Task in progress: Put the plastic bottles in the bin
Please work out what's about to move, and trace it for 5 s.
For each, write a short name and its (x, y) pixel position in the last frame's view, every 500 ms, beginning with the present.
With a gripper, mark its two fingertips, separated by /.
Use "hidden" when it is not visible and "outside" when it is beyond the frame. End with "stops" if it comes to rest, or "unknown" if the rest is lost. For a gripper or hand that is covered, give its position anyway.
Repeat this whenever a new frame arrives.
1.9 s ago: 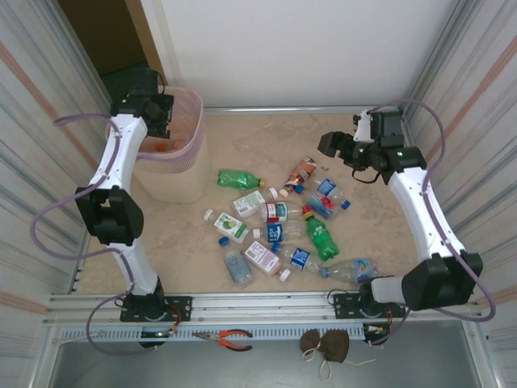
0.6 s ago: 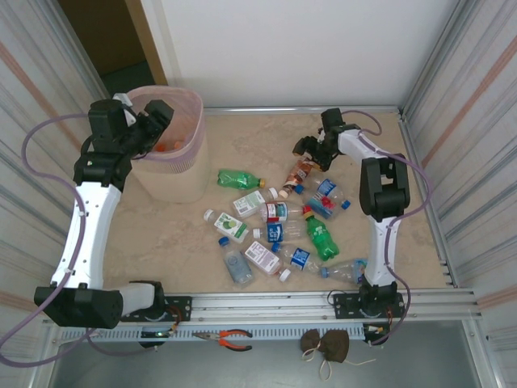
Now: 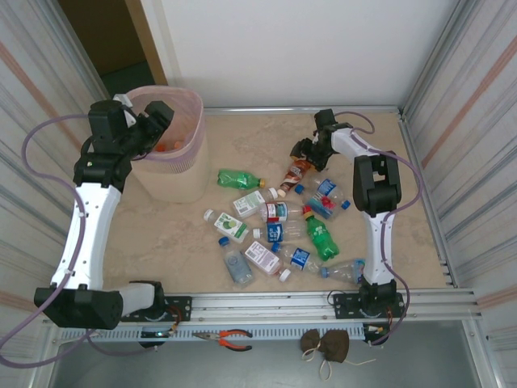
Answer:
brown coffee bottle: (296, 174) (297, 169) (305, 149) (296, 151) (290, 153) (289, 155) (288, 157) (277, 144) (232, 118) (161, 103) (161, 124)
robot's left gripper: (158, 129)/(170, 111) (157, 130)/(169, 113) (171, 119)/(184, 110) (236, 116)/(248, 125) (277, 136)/(284, 148) (291, 144)/(297, 157) (293, 147)/(297, 156) (290, 142)/(295, 151) (224, 94)/(235, 95) (151, 104)/(160, 91) (149, 128)/(155, 113)
robot's right gripper: (294, 158)/(307, 167) (296, 159)/(307, 166) (308, 128)/(320, 136) (301, 119)/(313, 123) (290, 121)/(303, 123) (288, 123)/(301, 125) (288, 124)/(302, 126) (302, 119)/(325, 123) (349, 114)/(372, 125) (348, 119)/(371, 130) (350, 121)/(372, 133)

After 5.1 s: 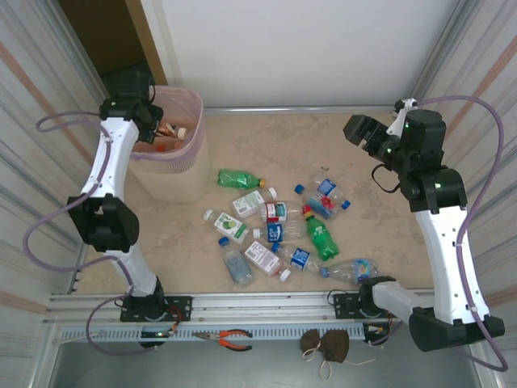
brown coffee bottle: (162, 129) (164, 141) hidden (158, 149) (159, 149) (159, 147) (159, 147) (159, 147) hidden hidden hidden
robot's left gripper: (150, 134)/(155, 120) (160, 151)/(164, 137) (164, 155)/(169, 134) (166, 147)/(172, 123) (172, 132)/(177, 111) (180, 121)/(184, 101) (178, 118)/(183, 96) (176, 118)/(183, 97) (177, 121)/(188, 104) (174, 130)/(187, 114) (174, 131)/(187, 115)
robot's right gripper: (352, 123)/(373, 134) (355, 129)/(376, 142) (352, 138)/(372, 150) (353, 138)/(373, 150) (353, 138)/(373, 150) (353, 138)/(374, 150) (354, 140)/(374, 153) (346, 163)/(366, 174) (323, 182)/(344, 182) (313, 181)/(333, 177) (324, 180)/(342, 178)

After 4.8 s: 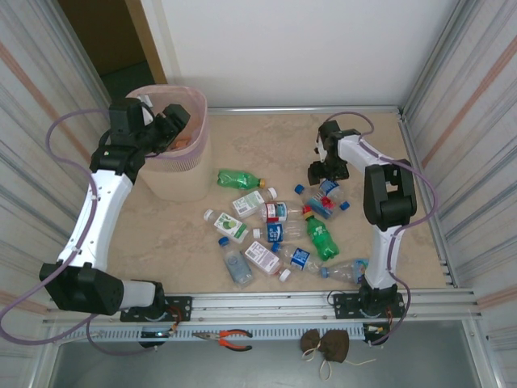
clear bottle with blue label: (331, 189) (341, 186) (337, 177) (333, 168) (314, 161) (304, 159) (302, 160) (302, 160) (261, 140) (209, 115) (162, 102)
robot's left gripper: (174, 131)/(187, 115) (174, 131)/(187, 115) (178, 129)/(191, 116) (198, 121)/(208, 117) (247, 138)/(254, 148) (286, 150)/(288, 169) (303, 166)/(301, 183) (304, 170)/(301, 184) (293, 159)/(293, 172) (225, 117)/(237, 119) (163, 118)/(173, 104)
robot's right gripper: (315, 183)/(334, 179) (331, 178)/(348, 177) (332, 178)/(347, 178) (338, 149)/(354, 150) (306, 143)/(322, 141) (297, 142)/(310, 135) (297, 145)/(309, 136) (296, 146)/(308, 137) (301, 140)/(323, 129) (322, 134)/(348, 126) (326, 128)/(353, 122)

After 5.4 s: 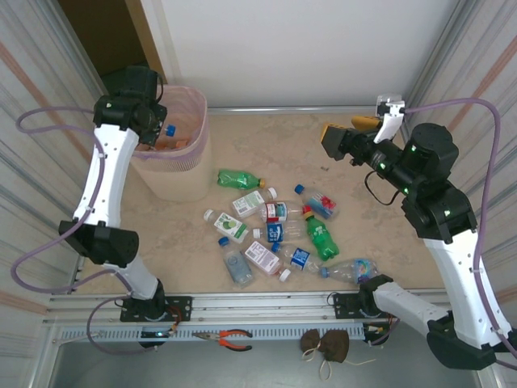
clear bottle with blue label: (148, 120) (158, 129) hidden hidden hidden hidden hidden hidden hidden hidden hidden
clear bottle with red and blue label: (318, 202) (318, 202) (318, 202) (318, 202) (318, 202) (318, 202) (318, 202) (318, 202) (318, 203) (317, 203) (311, 188)
robot's left gripper: (151, 135)/(157, 119) (167, 141)/(170, 126) (174, 144)/(175, 130) (177, 157)/(178, 141) (176, 154)/(178, 135) (168, 123)/(175, 103) (170, 108)/(185, 99) (172, 117)/(189, 118) (175, 123)/(193, 125) stops
robot's right gripper: (327, 125)/(353, 119) (331, 122)/(356, 117) (336, 120)/(360, 117) (337, 120)/(362, 117) (338, 120)/(362, 118) (329, 141)/(353, 142) (304, 169)/(323, 163) (295, 184)/(309, 176) (292, 188)/(305, 179) (294, 191)/(302, 185) (299, 186)/(305, 181)

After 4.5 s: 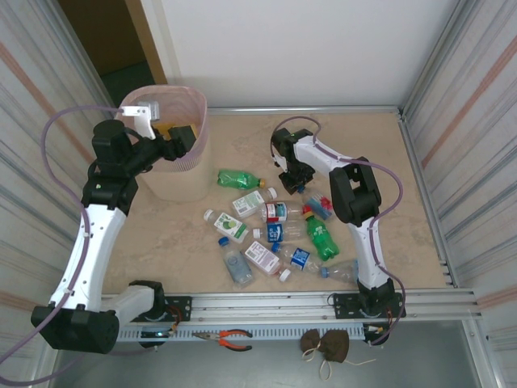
clear bottle with red and blue label: (317, 203) (311, 188) (304, 173) (291, 164) (275, 159) (271, 157) (271, 156) (257, 138) (216, 104) (185, 103) (186, 116)
robot's left gripper: (176, 125)/(194, 128) (178, 126)/(196, 128) (188, 126)/(206, 129) (216, 131)/(228, 140) (254, 142)/(260, 162) (277, 158)/(277, 177) (279, 162)/(277, 178) (269, 151)/(270, 166) (212, 108)/(222, 116) (183, 118)/(192, 117) (188, 141)/(197, 138)
robot's right gripper: (294, 191)/(302, 185) (300, 186)/(305, 181) (296, 148)/(303, 145) (278, 131)/(285, 128) (269, 123)/(274, 118) (271, 121)/(275, 115) (275, 123)/(279, 115) (282, 122)/(297, 107) (304, 116)/(325, 106) (306, 119)/(328, 109) (307, 120)/(329, 111)

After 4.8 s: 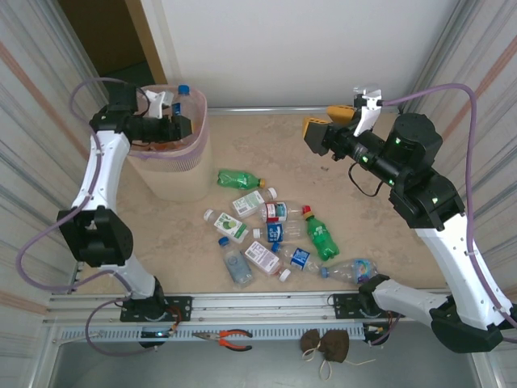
green soda bottle: (322, 237) (322, 237) (322, 237) (322, 237) (322, 237) (322, 237) (322, 237) (323, 233) (328, 224) (319, 195) (300, 178)
robot's left gripper: (185, 131)/(194, 129) (189, 151)/(200, 147) (187, 149)/(201, 144) (177, 135)/(191, 132) (170, 128)/(185, 127) (170, 130)/(185, 130) (171, 131)/(185, 131) (171, 130)/(185, 131) (172, 128)/(185, 129) (190, 125)/(201, 132) (243, 143)/(250, 158)
robot's right gripper: (307, 119)/(329, 110) (308, 121)/(330, 113) (313, 122)/(334, 115) (306, 133)/(328, 128) (302, 175)/(319, 171) (306, 207)/(320, 203) (305, 216)/(317, 213) (307, 216)/(315, 214) (314, 201)/(321, 199) (312, 164)/(320, 162) (297, 142)/(304, 139)

